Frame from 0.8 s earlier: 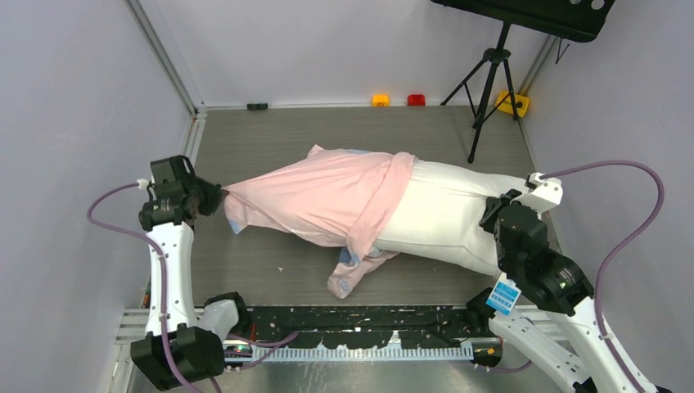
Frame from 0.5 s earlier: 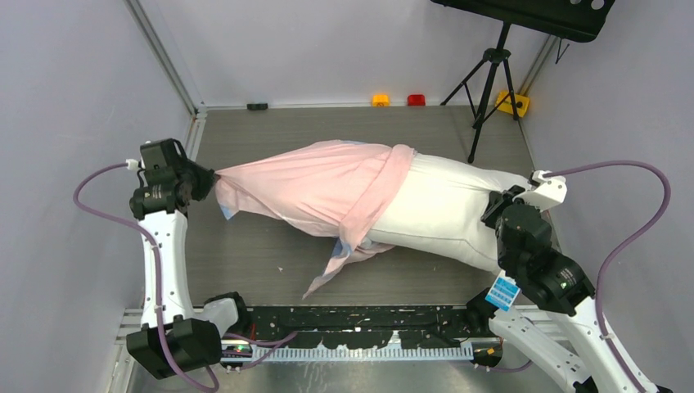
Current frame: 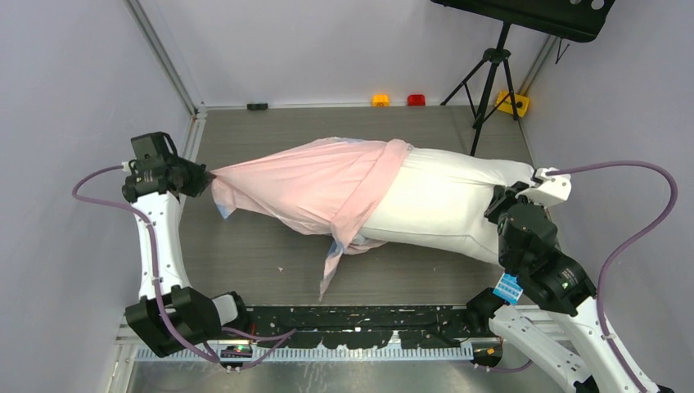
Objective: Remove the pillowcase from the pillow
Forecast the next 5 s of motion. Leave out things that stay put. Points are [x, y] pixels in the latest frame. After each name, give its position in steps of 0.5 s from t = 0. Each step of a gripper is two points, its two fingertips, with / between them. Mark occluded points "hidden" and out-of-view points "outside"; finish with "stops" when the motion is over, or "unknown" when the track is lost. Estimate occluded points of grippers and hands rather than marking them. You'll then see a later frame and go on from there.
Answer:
pink pillowcase: [319, 190] [306, 211] [304, 212] [304, 212] [304, 212] [304, 213] [306, 221] [310, 220] [294, 224] [280, 212] [271, 192]
white pillow: [413, 199] [392, 231] [391, 231] [394, 231] [394, 231] [395, 230] [403, 220] [419, 212] [440, 205] [415, 195] [369, 183]
robot's left gripper: [209, 177]/[209, 176] [221, 174]/[235, 148] [240, 180]/[248, 154] [273, 186]/[297, 169] [277, 185]/[306, 178] [287, 173]/[288, 173] [241, 177]/[241, 177] [245, 175]/[246, 175] [227, 179]/[227, 178] [191, 180]/[192, 180] [234, 96]/[234, 95]
robot's right gripper: [504, 186]/[504, 186] [431, 186]/[462, 184] [387, 216]/[412, 203] [395, 222]/[400, 219] [399, 219]/[399, 219] [401, 216]/[401, 216] [438, 201]/[438, 201] [464, 199]/[465, 199] [487, 193]/[487, 193] [518, 190]/[519, 190] [430, 143]/[430, 144]

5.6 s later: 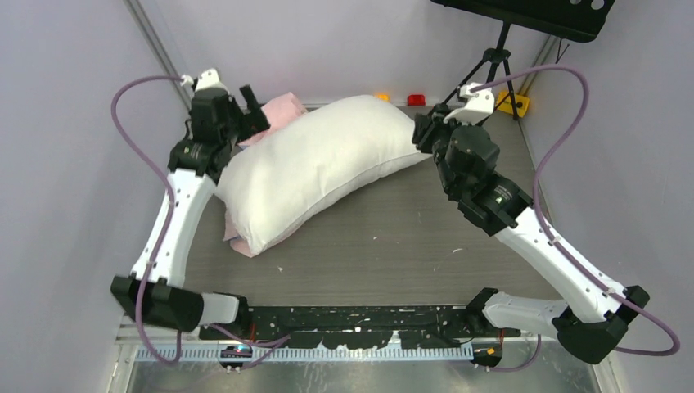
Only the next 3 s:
white pillow: [313, 168] [326, 173] stops
robot's left gripper: [232, 128]/[265, 114] [231, 179]/[264, 171] [232, 177]/[264, 171] [234, 170]/[265, 165] stops
robot's right gripper: [418, 114]/[428, 115] [447, 156]/[476, 165] [452, 171]/[481, 179] [454, 175]/[483, 182] [466, 184]/[491, 193] stops

